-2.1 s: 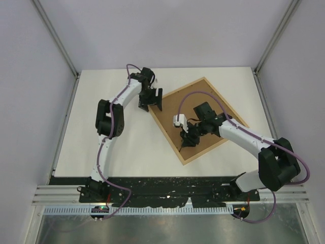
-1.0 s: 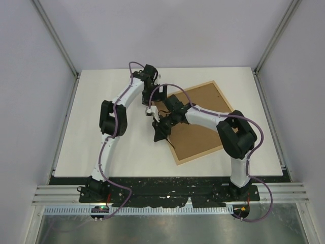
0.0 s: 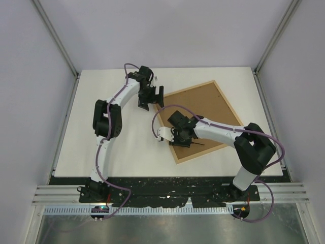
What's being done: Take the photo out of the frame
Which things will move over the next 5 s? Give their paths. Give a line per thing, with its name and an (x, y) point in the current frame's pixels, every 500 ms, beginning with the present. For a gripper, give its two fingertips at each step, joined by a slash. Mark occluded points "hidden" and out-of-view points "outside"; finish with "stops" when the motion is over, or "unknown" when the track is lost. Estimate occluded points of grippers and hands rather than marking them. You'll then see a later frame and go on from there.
thin black screwdriver: (190, 142) (181, 143) (194, 131) (207, 119) (223, 121) (231, 124) (239, 128) (241, 128) (243, 129) (246, 135) (245, 139)
robot's left gripper: (149, 110)/(163, 108) (156, 113)/(170, 111) (155, 111)/(170, 110) (148, 118)/(162, 118) (153, 142)/(167, 143) (154, 143)/(165, 143) (157, 141)/(163, 142) (158, 142)/(163, 143) (157, 140)/(163, 141) (156, 138)/(162, 139) (153, 141)/(162, 143)
robot's right gripper: (183, 146)/(183, 142) (174, 148)/(174, 144) (162, 145)/(162, 141) (190, 120)/(192, 116) (230, 122)/(233, 120) (232, 123)/(235, 122) (232, 124)/(235, 123) (232, 124)/(235, 122) (238, 126)/(242, 124) (242, 133)/(246, 131) (236, 136)/(240, 135)

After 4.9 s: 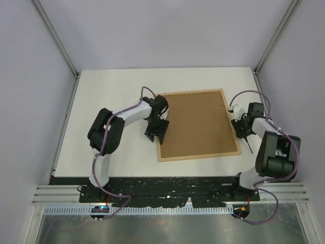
wooden picture frame: (194, 125) (191, 125) (191, 125) (191, 125) (190, 124) (190, 123) (188, 123) stops
thin black screwdriver: (245, 139) (242, 142) (241, 142) (241, 143) (241, 142) (239, 142) (238, 142) stops
robot's left gripper: (153, 141)/(162, 143) (151, 140)/(158, 141) (151, 140)/(156, 141) (152, 140)/(156, 141) (152, 137)/(156, 138) (151, 134)/(158, 135) (152, 138)/(160, 140) (146, 130)/(157, 134) (142, 136)/(153, 140) (145, 136)/(153, 138) (147, 136)/(148, 136)
robot's right gripper: (237, 136)/(241, 134) (233, 139)/(236, 137) (233, 140)/(236, 138) (233, 140)/(236, 138) (232, 139)/(236, 137) (231, 139)/(235, 138) (229, 139)/(233, 137) (229, 139)/(232, 137) stops

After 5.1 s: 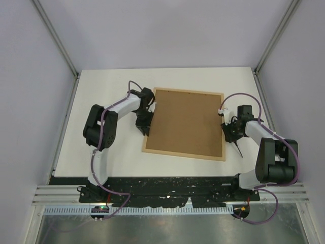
thin black screwdriver: (236, 143) (235, 142) (235, 141) (235, 141) (234, 140) (234, 140) (233, 140) (233, 140) (234, 140) (235, 134) (236, 129)
robot's left gripper: (147, 135)/(148, 135) (144, 134)/(149, 134) (144, 118)/(153, 118) (144, 118)/(153, 119) (146, 118)/(154, 119) (149, 117)/(153, 118) (151, 117)/(151, 117) (149, 117)/(152, 117) (148, 101)/(157, 101) (148, 108)/(158, 108) (152, 114)/(156, 114)
robot's right gripper: (226, 140)/(230, 138) (226, 140)/(229, 138) (226, 139)/(229, 138) (226, 137)/(229, 135) (225, 137)/(228, 135) (224, 136)/(227, 134) (224, 136)/(227, 134) (223, 137)/(227, 134) (224, 137)/(228, 135) (227, 130)/(230, 128) (229, 124)/(232, 123)

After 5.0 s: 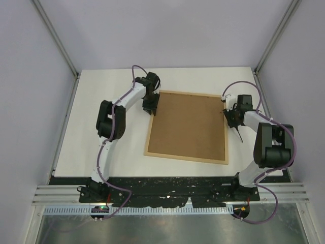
wooden picture frame: (188, 127) (190, 132) (190, 133) (190, 133) (190, 133) (190, 133) (190, 133) (191, 133) (195, 132) (201, 131) (200, 131)
thin black screwdriver: (237, 128) (235, 130) (234, 132) (234, 133) (234, 134) (233, 135) (234, 135) (233, 136) (236, 133) (246, 126) (246, 123)
robot's left gripper: (152, 114)/(156, 115) (151, 125)/(157, 126) (147, 107)/(157, 108) (150, 110)/(158, 112) (152, 108)/(158, 109) (151, 110)/(157, 112) (152, 110)/(155, 111) (152, 108)/(152, 108) (149, 109)/(157, 109) (154, 108)/(162, 108) (159, 107)/(167, 106)
robot's right gripper: (229, 124)/(232, 123) (227, 126)/(231, 124) (225, 129)/(228, 127) (225, 130)/(228, 128) (223, 131)/(226, 129) (223, 132)/(226, 129) (223, 131)/(227, 129) (223, 133)/(226, 131) (227, 132)/(230, 130) (240, 122)/(244, 120) (241, 120)/(245, 118)

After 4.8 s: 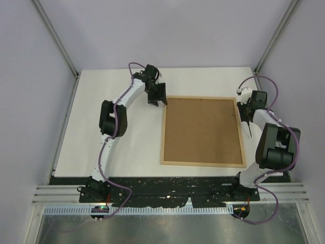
wooden picture frame: (202, 131) (199, 132) (196, 133) (194, 133) (194, 134) (193, 134) (190, 134) (189, 134) (189, 134) (189, 134) (194, 129)
thin black screwdriver: (248, 123) (244, 123) (243, 125) (242, 125) (241, 122) (239, 120) (235, 117) (231, 119) (229, 134) (225, 137) (225, 124)
robot's left gripper: (159, 105)/(167, 104) (161, 108)/(170, 107) (159, 109)/(164, 109) (159, 109)/(162, 109) (158, 109)/(161, 109) (157, 110)/(159, 110) (153, 110)/(159, 108) (149, 84)/(160, 84) (148, 87)/(161, 96) (153, 91)/(163, 103) (162, 107)/(169, 122)
robot's right gripper: (242, 117)/(246, 116) (237, 118)/(241, 117) (234, 120)/(238, 118) (233, 121)/(237, 119) (232, 118)/(235, 117) (230, 117)/(233, 115) (227, 114)/(230, 112) (221, 113)/(224, 110) (217, 134)/(220, 130) (223, 140)/(225, 137) (227, 127)/(229, 123)

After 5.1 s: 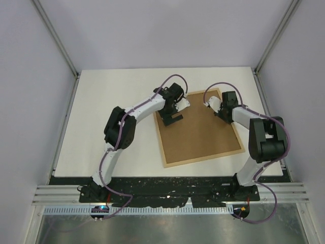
wooden picture frame: (196, 127) (197, 115) (197, 115) (197, 114) (197, 113) (197, 113) (197, 113) (196, 116) (192, 125) (188, 133) (188, 133)
thin black screwdriver: (226, 119) (224, 96) (208, 99) (192, 102) (177, 104) (157, 106) (155, 107) (155, 111) (156, 118) (183, 115) (240, 110)
robot's left gripper: (159, 111)/(166, 125) (159, 124)/(165, 138) (153, 102)/(164, 113) (143, 94)/(156, 99) (123, 99)/(136, 95) (113, 101)/(124, 94) (111, 102)/(122, 95) (110, 101)/(120, 94) (111, 105)/(121, 98) (124, 110)/(137, 107) (140, 111)/(153, 112)
robot's right gripper: (229, 120)/(232, 117) (223, 97)/(225, 94) (212, 100)/(214, 97) (194, 112)/(195, 108) (168, 104)/(169, 101) (150, 108)/(151, 104) (151, 104)/(152, 100) (151, 108)/(152, 104) (146, 136)/(145, 132) (170, 98)/(172, 94) (238, 121)/(241, 119)

